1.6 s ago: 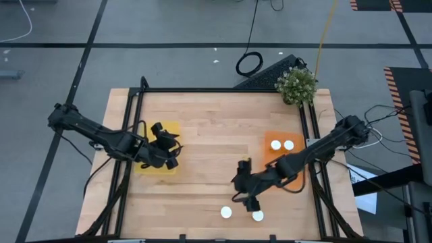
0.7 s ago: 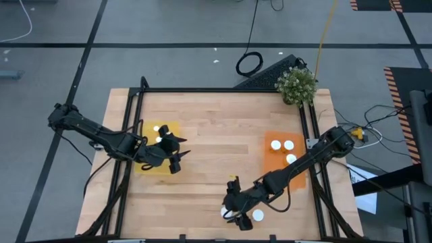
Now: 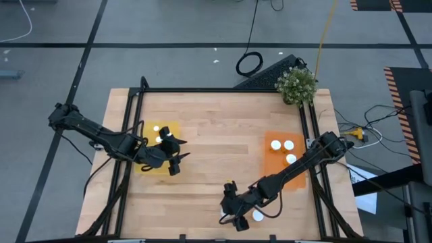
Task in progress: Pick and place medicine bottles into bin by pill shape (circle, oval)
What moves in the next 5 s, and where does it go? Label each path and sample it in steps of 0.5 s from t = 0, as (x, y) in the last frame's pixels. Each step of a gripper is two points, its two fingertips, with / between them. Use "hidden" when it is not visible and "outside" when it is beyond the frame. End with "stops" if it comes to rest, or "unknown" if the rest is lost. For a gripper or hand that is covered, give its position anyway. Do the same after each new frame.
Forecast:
amber medicine bottle with white cap: (226, 212) (226, 212) (226, 212) (226, 212) (226, 212) (228, 210) (236, 204) (242, 200) hidden (271, 170) (274, 166)
robot's right gripper: (225, 222)/(221, 205) (226, 220)/(222, 205) (225, 219)/(221, 204) (224, 219)/(221, 204) (224, 219)/(221, 204) (224, 217)/(222, 206) (227, 215)/(225, 204) (243, 203)/(241, 192) (256, 183)/(255, 171) (267, 175)/(268, 165) (270, 169)/(272, 160)

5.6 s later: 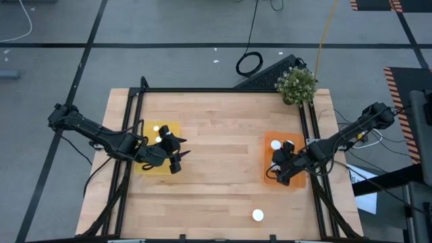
robot's right gripper: (271, 171)/(274, 160) (270, 172)/(272, 161) (262, 185)/(263, 171) (264, 206)/(264, 191) (260, 221)/(259, 206) (257, 225)/(255, 206) (257, 224)/(255, 207) (259, 218)/(258, 207) (266, 212)/(265, 200) (283, 186)/(284, 175) (291, 179)/(293, 168)

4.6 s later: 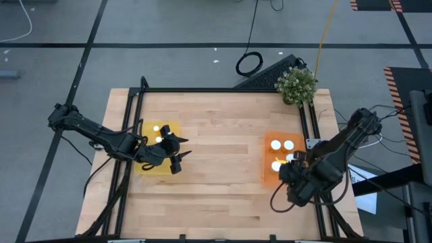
robot's left gripper: (189, 140)/(192, 151) (189, 140)/(192, 151) (189, 140)/(192, 151) (190, 140)/(193, 151) (191, 140)/(194, 150) (191, 136)/(194, 146) (187, 129)/(187, 130) (189, 138)/(189, 138) (184, 143)/(184, 144) stops
robot's right gripper: (286, 183)/(288, 172) (290, 179)/(293, 169) (290, 182)/(292, 173) (290, 183)/(293, 172) (285, 180)/(288, 169) (274, 165)/(274, 156) (278, 158)/(278, 157) (279, 156)/(279, 156) (274, 159)/(274, 159) (270, 155)/(270, 155) (270, 153)/(270, 153)

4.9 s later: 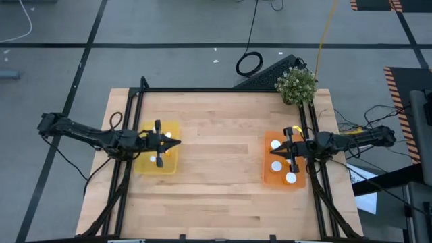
robot's left gripper: (182, 142)/(182, 143) (178, 145)/(178, 145) (174, 144)/(174, 144) (172, 144)/(172, 145) (170, 147)/(170, 148) (172, 146)/(172, 146) (169, 146)/(169, 146) (170, 143)/(170, 143) stops

